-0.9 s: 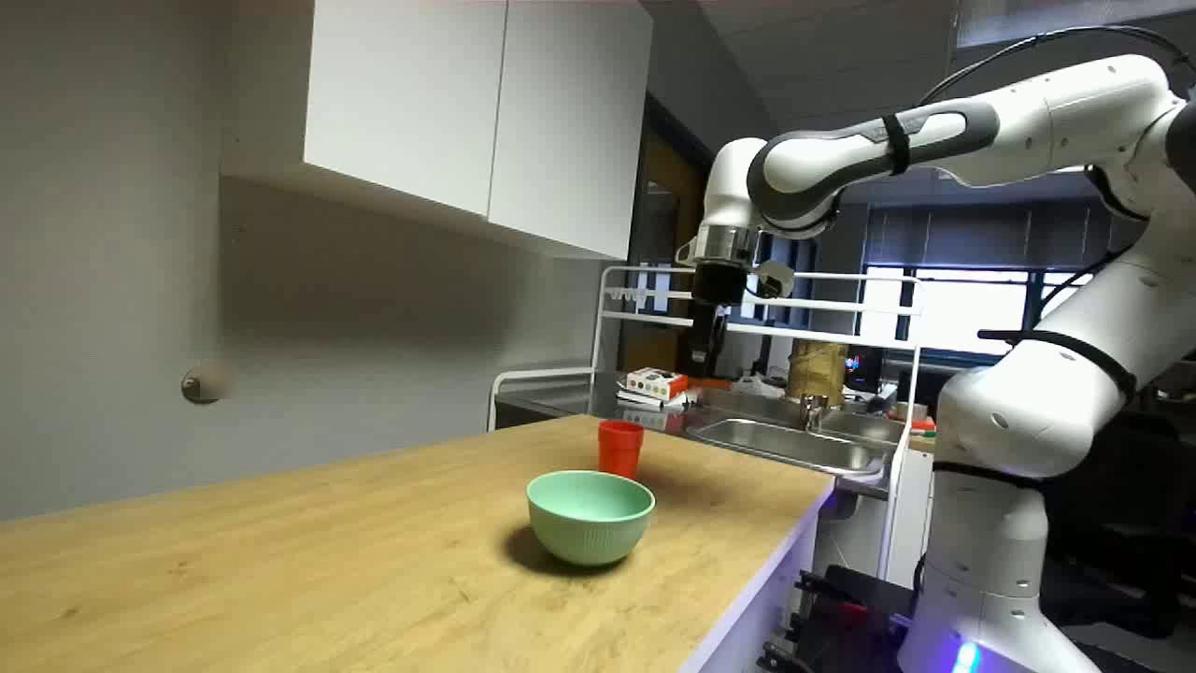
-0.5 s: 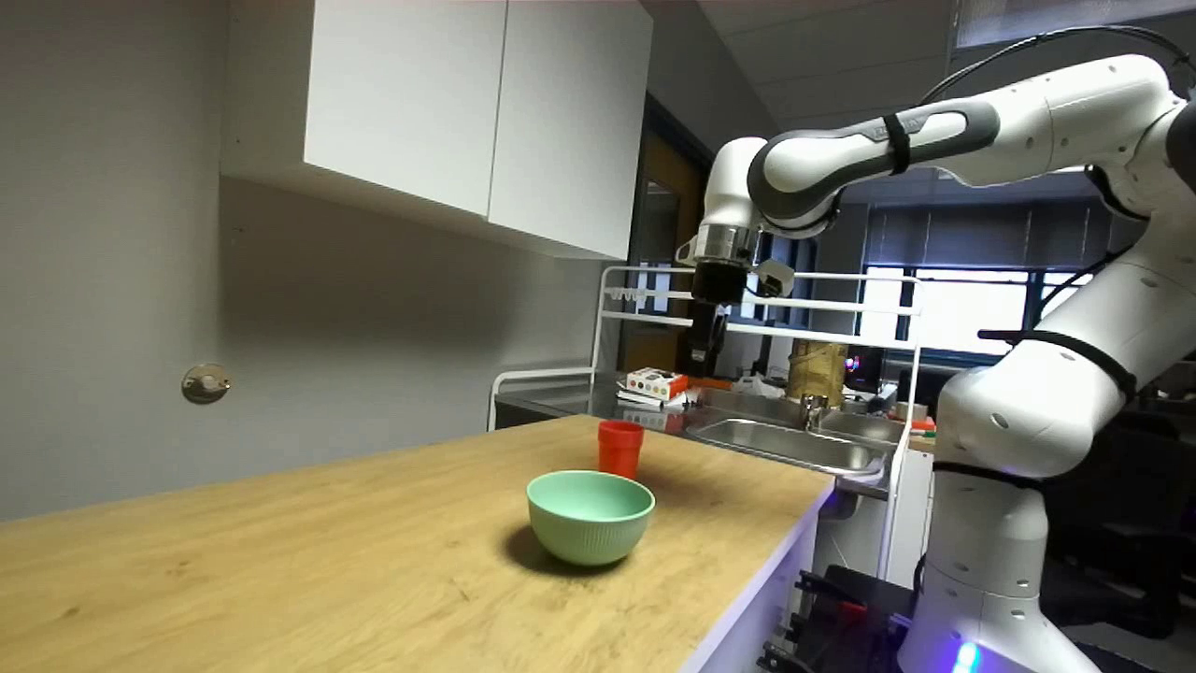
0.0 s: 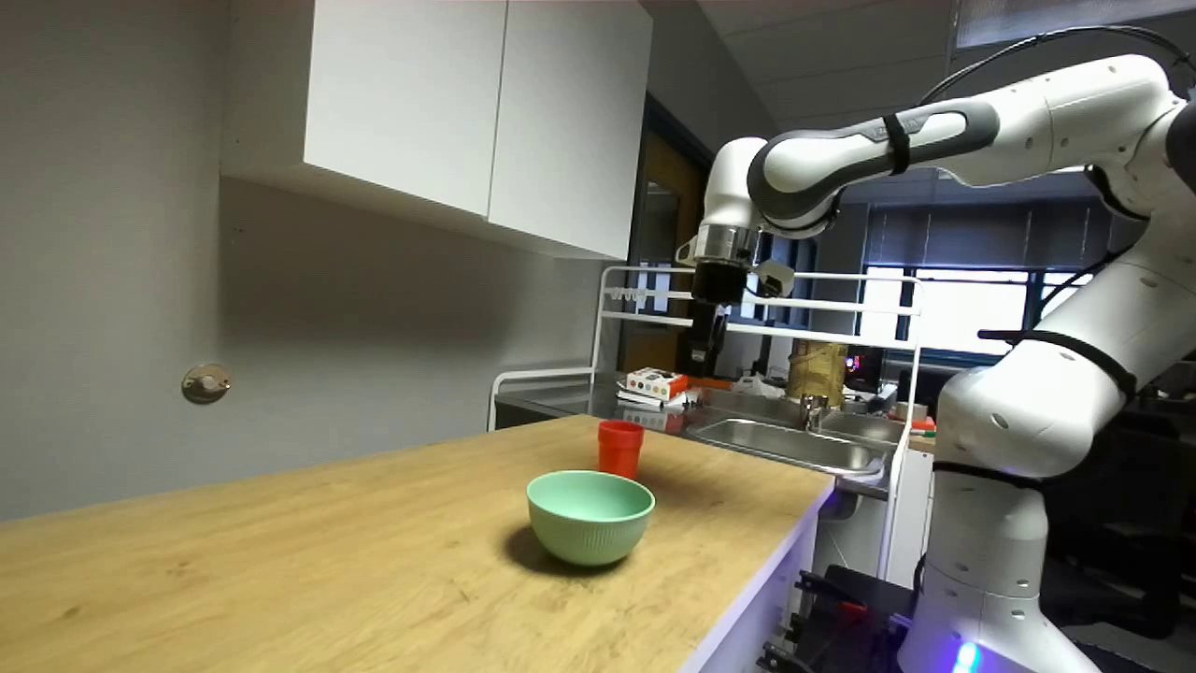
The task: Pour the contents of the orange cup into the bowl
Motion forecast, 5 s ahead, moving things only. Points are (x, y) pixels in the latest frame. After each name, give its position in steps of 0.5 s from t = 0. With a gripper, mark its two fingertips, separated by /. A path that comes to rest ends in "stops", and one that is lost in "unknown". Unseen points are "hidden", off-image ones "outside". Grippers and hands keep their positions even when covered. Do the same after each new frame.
orange cup: (620, 449) (620, 449) (620, 449) (620, 449) (620, 449) (613, 445) (606, 442) (587, 438) (580, 422) (592, 410) (604, 401)
gripper: (704, 375)/(695, 377) (691, 381)/(678, 384) (663, 394)/(645, 398) (649, 414)/(628, 418) (642, 432)/(623, 437) (634, 444)/(628, 446) (620, 436)/(618, 437) (595, 433)/(594, 435) (583, 400)/(582, 403) (599, 391)/(597, 395) (608, 377)/(607, 381)

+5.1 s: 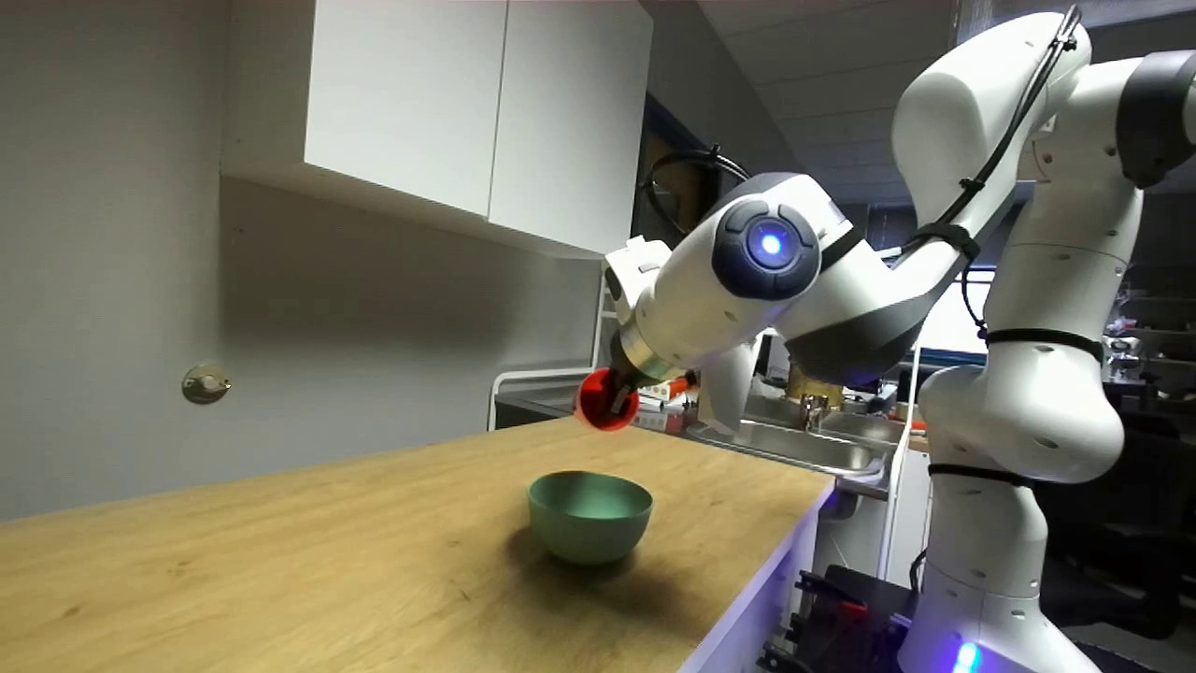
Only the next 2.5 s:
orange cup: (605, 400) (593, 393) (588, 384) (583, 375) (581, 363) (576, 347)
small brown food pieces: hidden hidden hidden (583, 507) (592, 467) hidden
gripper: (608, 375)/(606, 379) (601, 362)/(599, 366) (597, 349)/(595, 353) (596, 345)/(594, 349) (595, 336)/(593, 340) (594, 320)/(591, 323)

